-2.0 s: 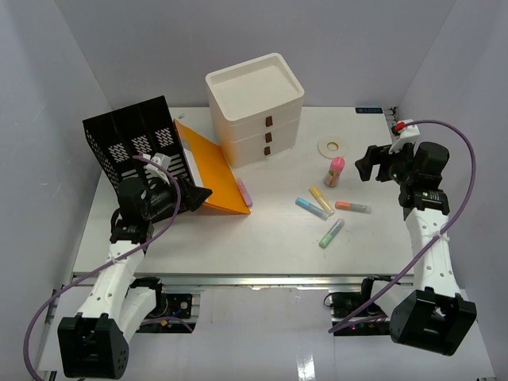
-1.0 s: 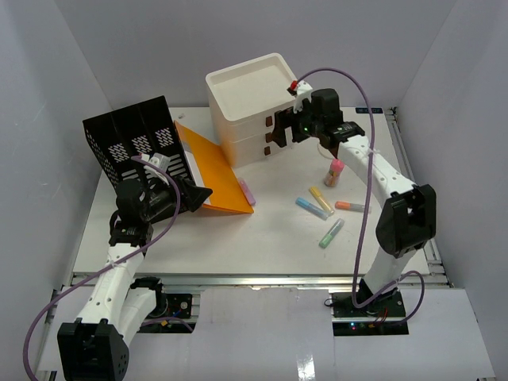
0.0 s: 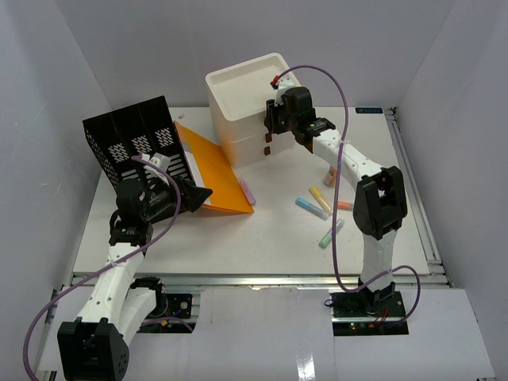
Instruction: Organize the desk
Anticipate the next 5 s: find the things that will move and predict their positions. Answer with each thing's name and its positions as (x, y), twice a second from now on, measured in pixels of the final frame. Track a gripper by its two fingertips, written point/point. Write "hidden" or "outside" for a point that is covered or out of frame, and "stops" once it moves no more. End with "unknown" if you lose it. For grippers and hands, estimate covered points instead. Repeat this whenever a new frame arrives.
pink highlighter: (246, 191) (246, 191) (247, 191) (248, 191) (248, 191) hidden hidden hidden hidden (247, 196) (235, 184)
white drawer with brown tab: (260, 107) (264, 114) (275, 133) stops
robot's left gripper: (195, 182)/(211, 190) (195, 182)/(211, 190) (196, 182)/(212, 189) (196, 177)/(212, 184) (177, 190)/(199, 193) (163, 193)/(187, 194) stops
robot's right gripper: (264, 123)/(271, 121) (270, 128)/(271, 128) (283, 147)/(283, 146) (275, 153)/(293, 136) (255, 209)/(267, 190) (250, 200)/(263, 190) (247, 203)/(260, 194) (249, 202)/(255, 198) (253, 204)/(259, 200) (257, 208)/(260, 202) (250, 203)/(251, 195)

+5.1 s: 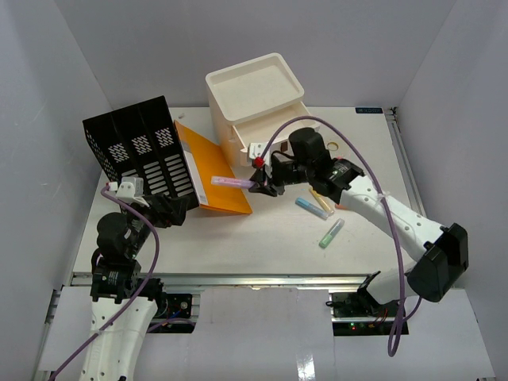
pink highlighter: (233, 183) (257, 133) (268, 135) stops
robot's left gripper: (163, 194)/(187, 196) (164, 194)/(188, 196) (165, 194)/(189, 197) (166, 194)/(190, 197) (185, 184)/(201, 184) (248, 204)/(265, 206) (321, 223)/(340, 235) (332, 224)/(350, 238) (333, 223)/(348, 235) (329, 227)/(343, 238) (330, 228)/(341, 237)
robot's right gripper: (249, 189)/(249, 181) (276, 133)/(278, 125) (280, 137)/(281, 122) (286, 129)/(298, 103) (320, 200)/(332, 182) (332, 202)/(348, 192) (351, 198)/(369, 193) (356, 195)/(375, 191) (358, 196)/(378, 192) (361, 196)/(381, 199) (367, 192)/(387, 199)

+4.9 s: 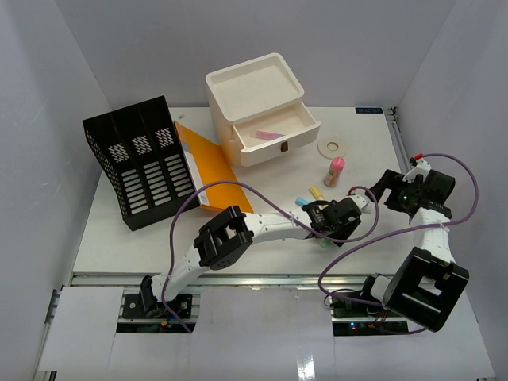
green highlighter: (332, 233) (324, 234) (305, 206) hidden hidden (283, 127) (283, 127) (283, 127) (283, 127) hidden hidden
orange highlighter: (353, 207) (353, 207) (353, 207) (353, 207) (353, 207) (353, 207) (353, 207) (353, 206) (330, 176) (276, 129) (266, 141)
robot's left gripper: (330, 227)/(343, 238) (329, 229)/(334, 233) (309, 209)/(314, 214) (280, 127)/(286, 132) (267, 112)/(283, 128) (245, 127)/(268, 143) (216, 203)/(236, 211) (219, 216)/(237, 220) (227, 229)/(241, 228) (229, 231)/(243, 230) (231, 233)/(244, 231)
robot's right gripper: (366, 192)/(387, 199) (367, 192)/(387, 199) (359, 193)/(378, 192) (351, 199)/(367, 190) (347, 204)/(362, 191) (353, 204)/(361, 182) (352, 216)/(355, 194) (351, 211)/(352, 205) (326, 179)/(327, 172) (281, 128)/(282, 121) (276, 133)/(282, 110)

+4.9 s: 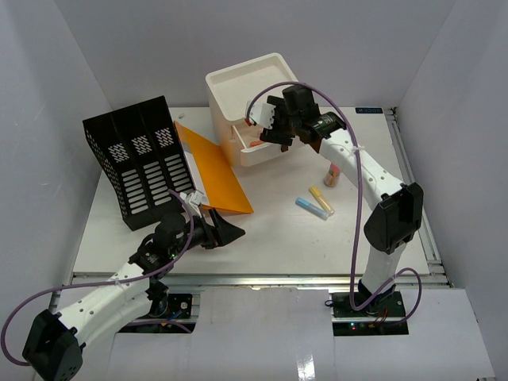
yellow highlighter: (321, 201) (321, 201) (321, 201) (321, 201) (324, 200) (324, 178) (298, 122) (267, 137) (263, 141) stops
robot's left gripper: (230, 233)/(244, 232) (232, 232)/(245, 231) (238, 230)/(251, 231) (241, 232)/(254, 232) (243, 233)/(257, 234) (244, 233)/(258, 235) (246, 238)/(262, 238) (255, 233)/(272, 235) (272, 220)/(291, 230) (299, 211)/(323, 214) (298, 215)/(316, 207)
robot's right gripper: (276, 134)/(281, 111) (298, 159)/(308, 136) (320, 199)/(336, 188) (317, 197)/(331, 190) (318, 198)/(323, 196) (320, 184)/(324, 179) (293, 117)/(295, 109) (271, 135)/(271, 115) (294, 118)/(306, 93) (348, 191)/(363, 186) (353, 188)/(369, 182)

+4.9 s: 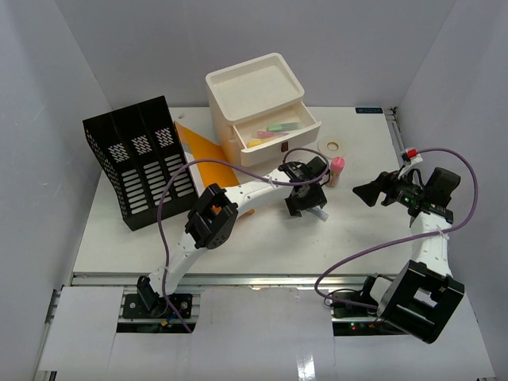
blue highlighter: (312, 209) (312, 209) (315, 209) (317, 210) (311, 212) (301, 217) (295, 218) (291, 228) hidden hidden hidden
robot's left gripper: (300, 214)/(319, 207) (294, 212)/(309, 204) (299, 210)/(315, 203) (301, 209)/(319, 201) (298, 208)/(315, 204) (284, 210)/(300, 209) (288, 211)/(296, 211) (291, 218)/(296, 219) (307, 155)/(313, 159) (275, 100)/(280, 105) (271, 97)/(291, 114)

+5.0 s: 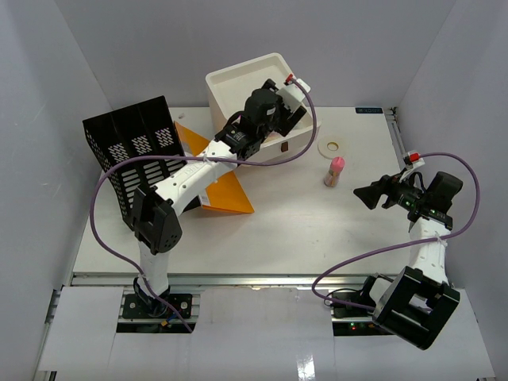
white drawer cabinet: (255, 110) (255, 109) (252, 103) (250, 102) stops
white drawer with brown tab: (275, 133) (274, 132) (272, 123) (265, 113) (258, 103) (252, 95) stops
white drawer with brown tab: (260, 125) (259, 124) (256, 118) (255, 116) (254, 114) (253, 113) (253, 113) (253, 113) (253, 113) (261, 130) (266, 139)
robot's left gripper: (271, 97)/(291, 115) (297, 154)/(303, 161) (282, 140)/(297, 157) (269, 123)/(287, 140) (251, 111)/(273, 122) (230, 142)/(255, 150) (211, 189)/(232, 195) (205, 200)/(224, 205) (205, 204)/(223, 208) (207, 204)/(225, 207) (217, 203)/(235, 206)
robot's right gripper: (355, 189)/(371, 183) (350, 197)/(363, 185) (350, 197)/(363, 184) (350, 197)/(363, 184) (350, 197)/(363, 184) (322, 197)/(334, 181) (261, 149)/(278, 138) (253, 129)/(269, 122) (258, 126)/(262, 125) (268, 135)/(268, 135) (269, 163)/(284, 147)

